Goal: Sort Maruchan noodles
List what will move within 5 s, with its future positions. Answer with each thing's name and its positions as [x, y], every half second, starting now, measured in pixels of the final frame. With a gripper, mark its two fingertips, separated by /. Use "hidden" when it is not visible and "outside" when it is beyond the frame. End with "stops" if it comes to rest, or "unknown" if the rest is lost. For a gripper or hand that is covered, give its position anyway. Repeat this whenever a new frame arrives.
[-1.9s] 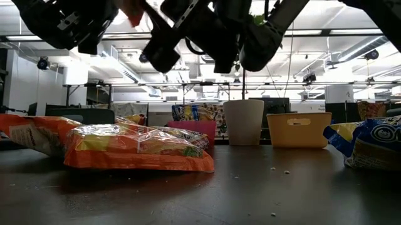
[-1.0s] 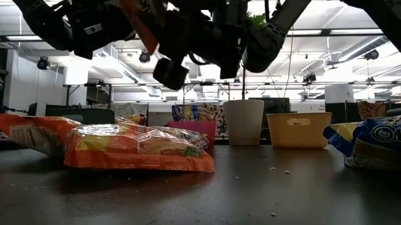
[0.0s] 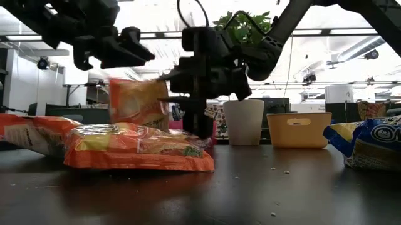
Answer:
orange chicken ramen packet: [139, 106] [119, 120] [115, 122] [115, 122] [122, 124] [134, 127] [160, 132] [170, 137] [172, 137] [173, 137] [175, 137]
dark red beef ramen packet: [179, 141] [183, 141] [184, 141] [184, 141] [189, 141] [198, 141] [229, 142] [239, 142] stops
orange ramen packet with green label: [138, 149] [138, 149] [138, 149] [138, 149] [138, 149] [138, 149] [130, 149] stops
left gripper: [155, 57]/[145, 63] [146, 58]/[147, 70] [124, 76]/[119, 90] [114, 87]/[104, 101] [115, 97]/[107, 107] [117, 112]/[110, 115] [138, 117]/[131, 116] [152, 107]/[148, 105] [157, 120]/[158, 117] [153, 133]/[157, 131] [149, 135]/[155, 133]
right gripper: [157, 78]/[157, 99] [160, 71]/[160, 91] [185, 70]/[183, 85] [208, 73]/[204, 84] [211, 71]/[207, 82] [208, 70]/[205, 82] [207, 77]/[206, 88] [210, 87]/[216, 99] [205, 111]/[218, 125] [201, 121]/[215, 135] [197, 123]/[211, 136]

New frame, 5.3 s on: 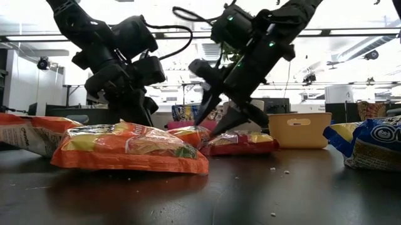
orange chicken ramen packet: [174, 137] [170, 137] [170, 138] [168, 137] [163, 130] [162, 124] [163, 123] [163, 123] [165, 119] [172, 113] [178, 107]
dark red beef ramen packet: [241, 142] [241, 142] [242, 142] [243, 142] [243, 142] [243, 142] [243, 142] [243, 142] [246, 142] [248, 142] [250, 142]
orange ramen packet with green label: [129, 149] [129, 149] [129, 149] [125, 150] [117, 151] stops
left gripper: [149, 135]/[155, 133] [147, 135]/[153, 134] [146, 136]/[152, 134] [153, 127]/[157, 124] [160, 90]/[164, 87] [164, 97]/[160, 100] [150, 103]/[152, 100] [151, 105]/[156, 98] [154, 101]/[161, 94] [161, 95]/[167, 87] [166, 89]/[172, 81]
right gripper: [194, 126]/[209, 137] [181, 122]/[198, 133] [174, 123]/[192, 132] [176, 125]/[186, 129] [176, 116]/[180, 118] [174, 107]/[178, 108] [175, 106]/[179, 107] [177, 108]/[180, 109] [186, 95]/[193, 100] [187, 75]/[198, 87] [176, 81]/[191, 83]

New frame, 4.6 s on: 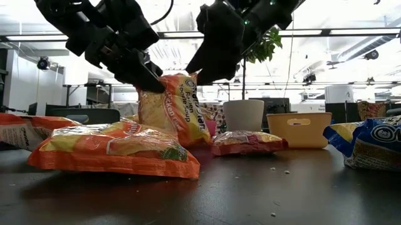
orange chicken ramen packet: [174, 111] [179, 106] [179, 105] [200, 91] [246, 64] [284, 81] [294, 98] [289, 114] [289, 121] [290, 122] [293, 122]
left gripper: [162, 93]/[169, 86] [167, 88]/[172, 80] [169, 82]/[172, 77] [159, 24]/[157, 21] [142, 0]/[136, 0] [148, 0]/[142, 0] [151, 0]/[146, 0] stops
right gripper: [185, 71]/[197, 84] [174, 84]/[190, 83] [174, 88]/[181, 85] [197, 71]/[203, 70] [242, 47]/[248, 46] [281, 68]/[286, 67] [290, 88]/[294, 87] [285, 106]/[289, 105] [285, 113]/[289, 113] [286, 115]/[294, 113] [286, 111]/[296, 106]

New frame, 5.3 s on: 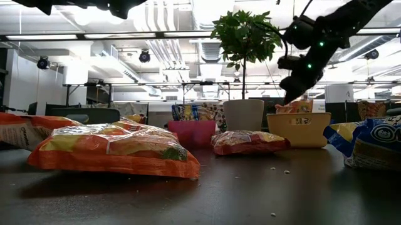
dark red beef ramen packet: [251, 142] [251, 142] [251, 142] [251, 142] [251, 142] [251, 142] [252, 142] [254, 142] [254, 142] [256, 142] [252, 130]
left gripper: [152, 0]/[147, 0] [152, 2]/[152, 6] [152, 4]/[156, 12] [153, 6]/[160, 18] [174, 42]/[178, 54] [194, 68]/[194, 83] [214, 90]/[208, 108] [223, 116]/[212, 133] [231, 126]/[218, 141] [232, 129]/[225, 137] [230, 105]/[228, 108]
right gripper: [284, 104]/[292, 99] [275, 87]/[282, 86] [266, 69]/[272, 74] [258, 52]/[261, 62] [256, 101]/[266, 108] [262, 136]/[270, 137] [264, 142]/[269, 142] [266, 142]/[270, 142] [265, 142]/[269, 142] [263, 124]/[270, 128] [260, 92]/[266, 100]

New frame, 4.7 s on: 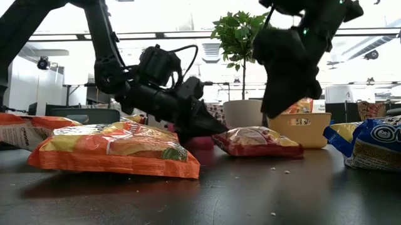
dark red beef ramen packet: [258, 142] [248, 122] [245, 115] [240, 114] [233, 114] [226, 106] [202, 124] [199, 141] [203, 141] [217, 140] [220, 143]
left gripper: [229, 130]/[227, 133] [230, 88]/[228, 92] [230, 75]/[229, 79] [230, 70]/[228, 74] [229, 65]/[227, 69] [202, 37]/[205, 44] [157, 16]/[159, 20] [133, 24]/[133, 27] [138, 48]/[138, 53] [157, 60]/[158, 65] [181, 99]/[184, 100]
right gripper: [261, 112]/[271, 119] [259, 79]/[263, 88] [247, 76]/[256, 82] [238, 84]/[249, 86] [234, 96]/[243, 93] [224, 88]/[229, 86] [193, 48]/[196, 50] [179, 45]/[181, 49] [192, 92]/[196, 95] [232, 130]/[238, 132] [256, 126]/[264, 130]

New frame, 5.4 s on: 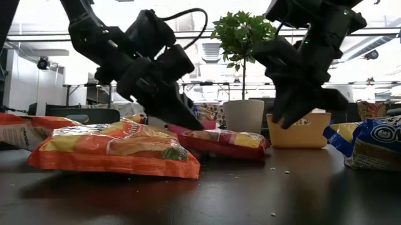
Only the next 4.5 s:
dark red beef ramen packet: [223, 144] [221, 139] [218, 134] [218, 132] [191, 113] [157, 89] [125, 75] [105, 94] [99, 108] [97, 114]
left gripper: [201, 130]/[204, 128] [198, 137]/[202, 134] [195, 145]/[200, 141] [195, 147]/[200, 142] outside outside outside [101, 0]/[95, 0] stops
right gripper: [274, 122]/[284, 129] [239, 113]/[255, 131] [204, 103]/[227, 133] [202, 114]/[212, 126] [181, 99]/[186, 104] [153, 76]/[157, 80] [126, 62]/[129, 64] [105, 80]/[109, 83] [97, 94]/[102, 97] [90, 99]/[102, 102]

